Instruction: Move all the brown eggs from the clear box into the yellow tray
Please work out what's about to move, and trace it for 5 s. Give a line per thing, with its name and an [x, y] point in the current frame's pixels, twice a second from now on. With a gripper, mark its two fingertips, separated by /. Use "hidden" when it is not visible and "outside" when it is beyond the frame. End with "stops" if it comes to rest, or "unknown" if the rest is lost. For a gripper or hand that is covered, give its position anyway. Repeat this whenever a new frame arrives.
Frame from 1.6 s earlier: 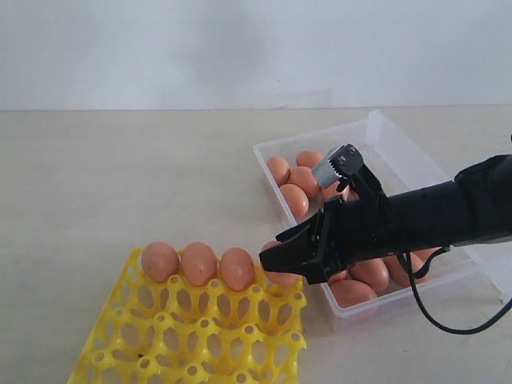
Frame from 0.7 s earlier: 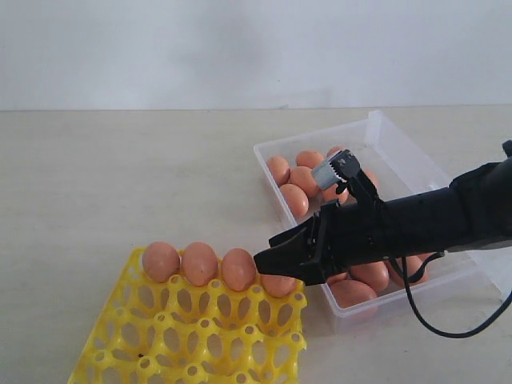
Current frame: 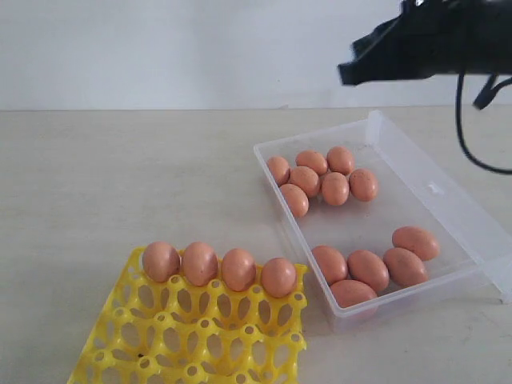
robot's right gripper: [368, 43]/[368, 43] outside outside outside [488, 32]/[488, 32] [423, 117]/[423, 117] [400, 194]/[408, 189] [386, 222]/[407, 205] [388, 234]/[406, 215] [400, 230]/[420, 214] [385, 229]/[407, 216]

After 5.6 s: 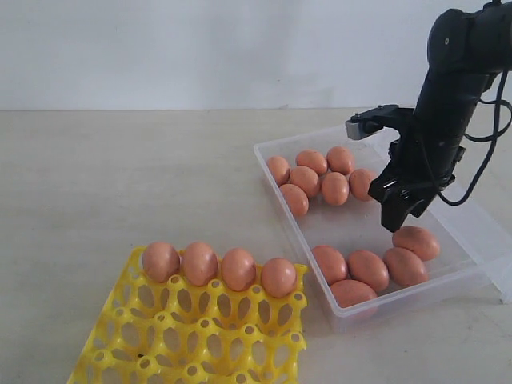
brown egg: [415, 242] [415, 242] [422, 252] [429, 264] [420, 245] [412, 236] [411, 245] [413, 244] [413, 247] [407, 245] [394, 242]
brown egg: [405, 267] [405, 267] [403, 274] [397, 283] [393, 286] stops
robot's right gripper: [388, 227]/[409, 214] [383, 227]/[404, 214] [395, 268]/[413, 253] [397, 273]/[415, 258] [393, 262]/[409, 249] [390, 213]/[390, 213] [359, 225]/[390, 216] [366, 238]/[397, 230] [366, 239]/[397, 231] [371, 238]/[403, 229] [373, 234]/[404, 224]

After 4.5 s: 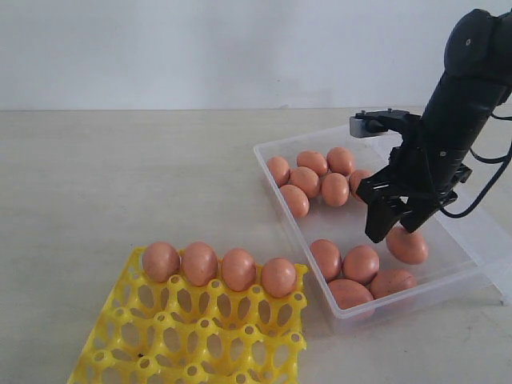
brown egg: [406, 244] [393, 241] [379, 239] [381, 238] [384, 235] [379, 195] [297, 177] [172, 230] [106, 221] [85, 187] hidden
robot's right gripper: [371, 238]/[403, 229] [372, 233]/[404, 223] [366, 234]/[397, 225] [358, 240]/[391, 234] [361, 238]/[385, 232] [357, 189]/[383, 186] [300, 162]/[325, 147] [141, 260]/[165, 225] [58, 202]/[89, 173] [105, 212]/[104, 168] [52, 109]/[94, 80]

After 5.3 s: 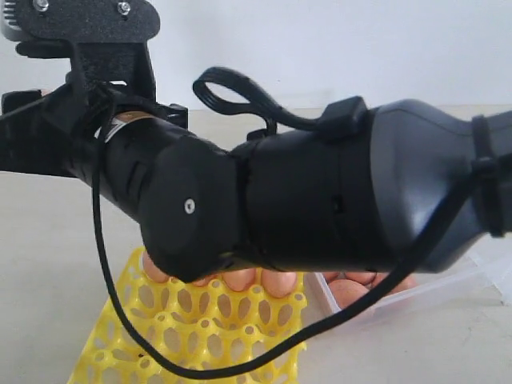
brown egg: hidden [11, 218] [51, 263] [132, 279] [136, 287] [137, 289] hidden [145, 298] stops
robot's right gripper: [10, 108]/[65, 102] outside/[30, 194] [29, 250]/[60, 238] [114, 293]/[134, 264] [119, 302]/[138, 272] [119, 302]/[138, 272] [108, 307]/[132, 271] [159, 184]/[190, 152] [391, 137]/[433, 113] [368, 169]/[405, 158] [351, 176]/[385, 165]

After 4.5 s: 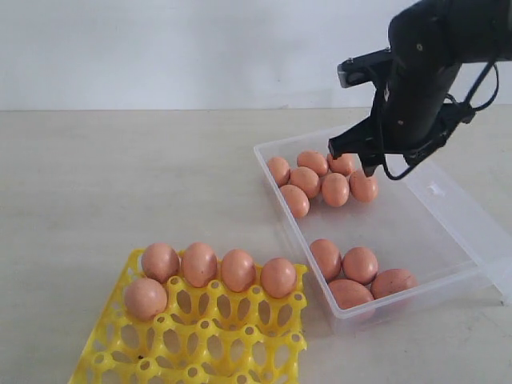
brown egg: [363, 185] [363, 185] [363, 184] [362, 184] [360, 186] [365, 179] [355, 181] [279, 221] [204, 260] [156, 278] [149, 262]
brown egg: [334, 189] [334, 189] [334, 189] [334, 189] [322, 209] [322, 210] [322, 211] hidden hidden hidden hidden
robot's right gripper: [368, 169]/[405, 158] [351, 176]/[385, 165] [358, 161]/[392, 156] [340, 176]/[372, 174] [343, 194]/[372, 193] [344, 193]/[370, 191] [360, 172]/[389, 174] [351, 107]/[387, 99] [193, 242]/[224, 207] [77, 273]/[111, 240] [120, 270]/[146, 240]

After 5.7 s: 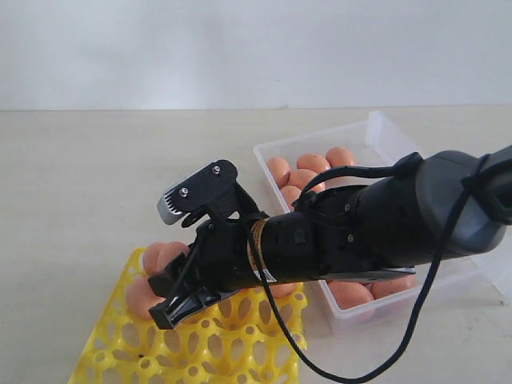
brown egg: [174, 262] [171, 262] [168, 263] [165, 264] [165, 269] [180, 291] [190, 298] stops
robot's right gripper: [157, 283]/[184, 259] [156, 282]/[185, 261] [154, 293]/[179, 263] [148, 282]/[170, 248] [152, 297]/[171, 260] [162, 311]/[182, 273] [159, 301]/[188, 248] [333, 167]/[341, 159] [359, 170]/[383, 171] [318, 191]/[354, 197] [308, 199]/[345, 207]

